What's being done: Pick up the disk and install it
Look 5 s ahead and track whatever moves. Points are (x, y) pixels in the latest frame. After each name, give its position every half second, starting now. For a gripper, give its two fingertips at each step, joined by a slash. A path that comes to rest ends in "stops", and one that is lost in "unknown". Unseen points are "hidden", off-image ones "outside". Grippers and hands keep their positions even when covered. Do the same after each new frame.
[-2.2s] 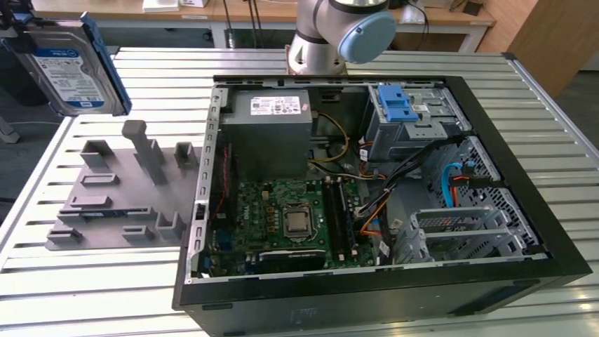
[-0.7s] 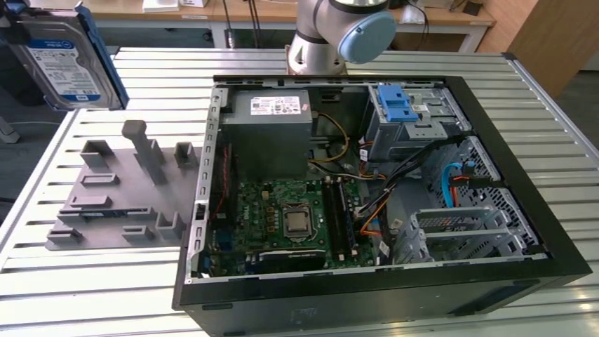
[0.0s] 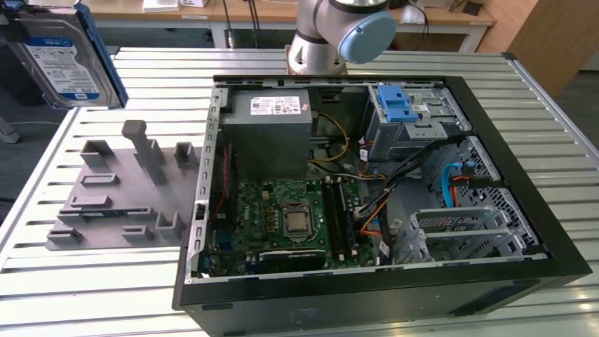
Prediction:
hard disk in blue caddy: (65, 59) (64, 58) (63, 57) (63, 56) (62, 55) (61, 53) (60, 52) (59, 50) (58, 47) (54, 40) (50, 32)
gripper: (34, 32)/(23, 43) (33, 31)/(23, 42) (32, 30)/(22, 41) (32, 29)/(21, 40) (31, 28)/(21, 39) (30, 27)/(20, 38) (30, 26)/(19, 37) (28, 24)/(18, 35) (25, 19)/(14, 29) (18, 7)/(6, 18) outside

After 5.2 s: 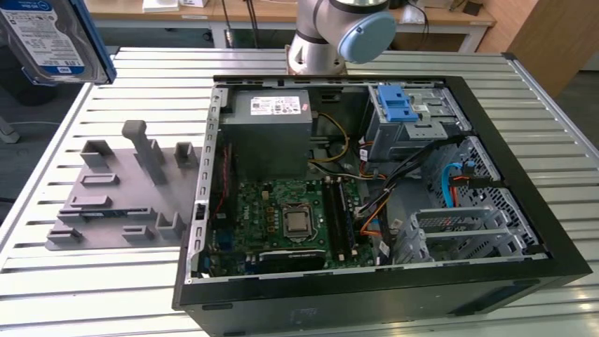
gripper: outside outside outside outside outside outside outside outside outside outside/(1, 2) outside/(2, 2)

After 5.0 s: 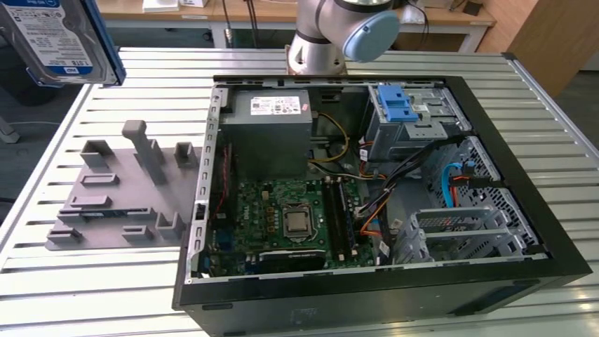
hard disk in blue caddy: (56, 27) (57, 27) (59, 27) (62, 27) (64, 27) (66, 27) (69, 27) (72, 27) (75, 27) (78, 28) (81, 28)
gripper: outside/(2, 2) outside/(3, 2) outside/(5, 2) outside/(8, 2) outside/(10, 2) outside/(13, 2) outside/(16, 2) outside/(20, 2) outside/(23, 2) outside/(27, 2) outside/(30, 2)

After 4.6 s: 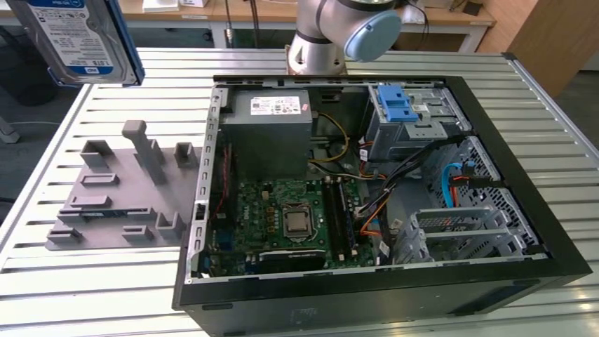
hard disk in blue caddy: (79, 28) (82, 28) (84, 28) (87, 28) (90, 28) (93, 28) (96, 28) (99, 28) (102, 28) (105, 28) (109, 28)
gripper: outside/(27, 2) outside/(31, 2) outside/(34, 2) outside/(38, 2) outside/(41, 2) outside/(44, 2) outside/(48, 2) outside/(51, 2) outside/(55, 2) outside/(59, 3) outside/(63, 3)

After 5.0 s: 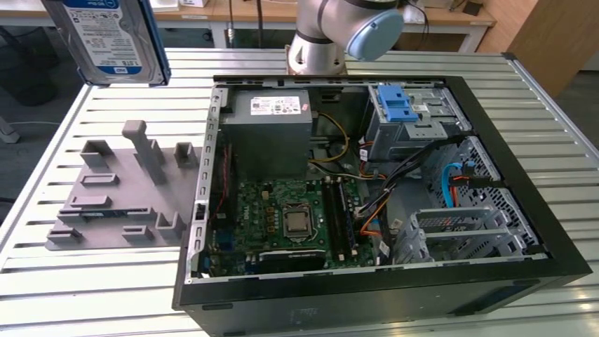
hard disk in blue caddy: (109, 28) (112, 28) (116, 28) (119, 28) (123, 28) (123, 28) (124, 28) (124, 28) (126, 28) (129, 28) (134, 29)
gripper: outside/(63, 3) outside/(67, 3) outside/(72, 3) outside/(75, 3) outside/(78, 3) outside/(80, 3) outside/(80, 3) outside/(81, 3) outside/(82, 3) outside/(86, 3) outside/(92, 4)

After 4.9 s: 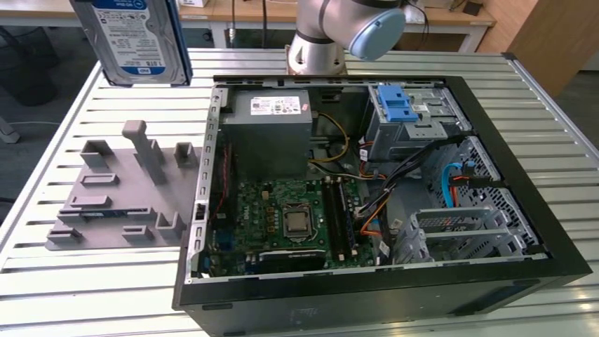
hard disk in blue caddy: (133, 29) (137, 30) (143, 32) (151, 33) (160, 35) (169, 36) (176, 40) (182, 45) (189, 50) (204, 52) (222, 53)
gripper: outside/(91, 3) outside/(94, 5) outside/(99, 7) outside/(106, 8) outside/(119, 10) (138, 1)/(132, 12) (147, 3)/(141, 14) (149, 10)/(143, 21) (156, 14)/(150, 26) (176, 15)/(172, 27) (197, 17)/(194, 28)

